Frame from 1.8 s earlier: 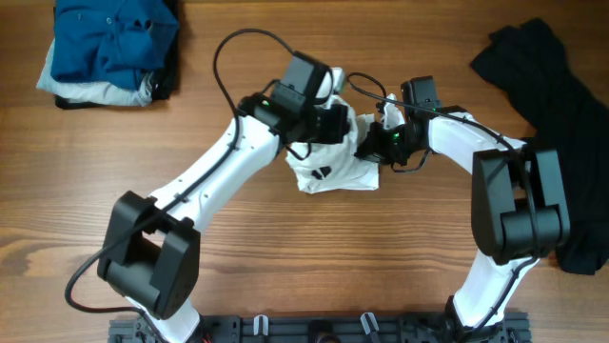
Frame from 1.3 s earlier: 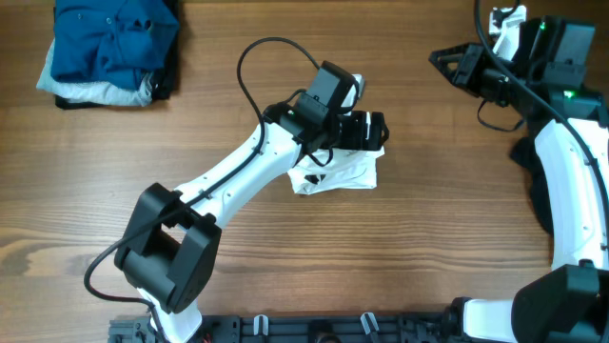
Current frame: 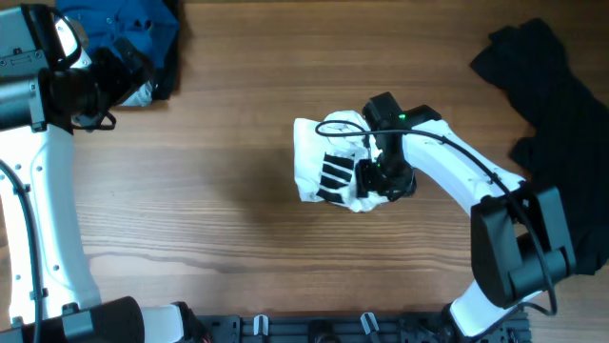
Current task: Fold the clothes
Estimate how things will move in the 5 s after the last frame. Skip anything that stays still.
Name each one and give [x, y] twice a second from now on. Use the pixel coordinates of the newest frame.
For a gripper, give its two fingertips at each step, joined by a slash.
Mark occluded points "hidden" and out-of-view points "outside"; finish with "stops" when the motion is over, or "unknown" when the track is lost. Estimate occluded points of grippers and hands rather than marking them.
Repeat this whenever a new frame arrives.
white shirt with black print: [341, 161] [343, 160] [346, 159] [348, 160] [349, 161] [350, 162] [345, 163] [308, 144] [247, 101] [247, 101] [235, 104]
robot's left gripper: [113, 98]/[152, 63] [112, 98]/[152, 63] [111, 98]/[151, 63] [123, 106]/[164, 75] [124, 106]/[165, 76] [169, 102]/[214, 82] [334, 161]/[351, 168] [260, 141]/[272, 147] [218, 85]/[255, 108] [270, 100]/[307, 102] [266, 103]/[275, 104]
robot's right gripper: [358, 195]/[388, 194] [321, 148]/[347, 139] [374, 114]/[375, 114] [374, 135]/[406, 137] [385, 192]/[386, 193] [384, 151]/[427, 163] [435, 112]/[472, 131] stops

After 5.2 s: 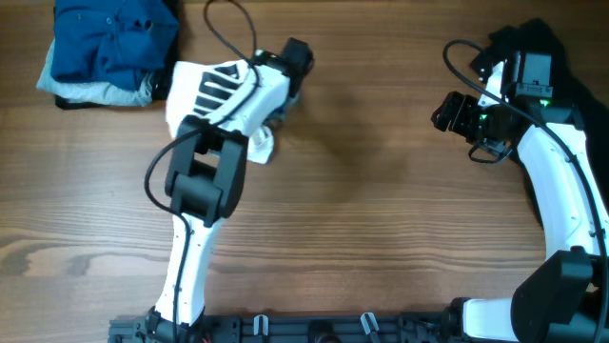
white shirt with black print: [226, 106] [157, 33] hidden [121, 23] [138, 25] [138, 25] [133, 26] [120, 30] [107, 33] stops
robot's left gripper: [250, 109]/[251, 109] outside outside outside outside [61, 28]/[99, 14] [96, 10]/[96, 10] [51, 41]/[62, 32] outside [92, 15]/[135, 14] outside
robot's right gripper: [434, 116]/[470, 133] [434, 116]/[469, 133] [432, 121]/[468, 137] [431, 121]/[467, 137] [431, 121]/[467, 137] [429, 120]/[465, 136] [418, 118]/[454, 132] [416, 116]/[452, 129] [415, 106]/[454, 120] [414, 110]/[454, 124] [448, 47]/[502, 53]

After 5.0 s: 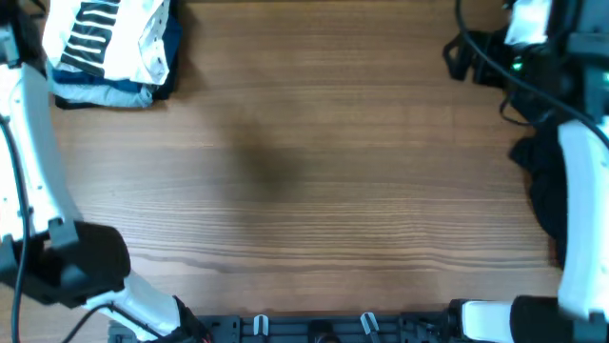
robot's left gripper: outside outside [47, 25]/[103, 15] [47, 25]/[103, 15] [47, 25]/[103, 15] [57, 12]/[115, 4] [72, 44]/[148, 47] [139, 152]/[195, 154] [149, 173]/[200, 174] [158, 182]/[207, 181] [158, 182]/[207, 181]
robot's right gripper: [448, 47]/[502, 53] [472, 77]/[535, 74] [429, 148]/[488, 127] [422, 178]/[465, 175] stops

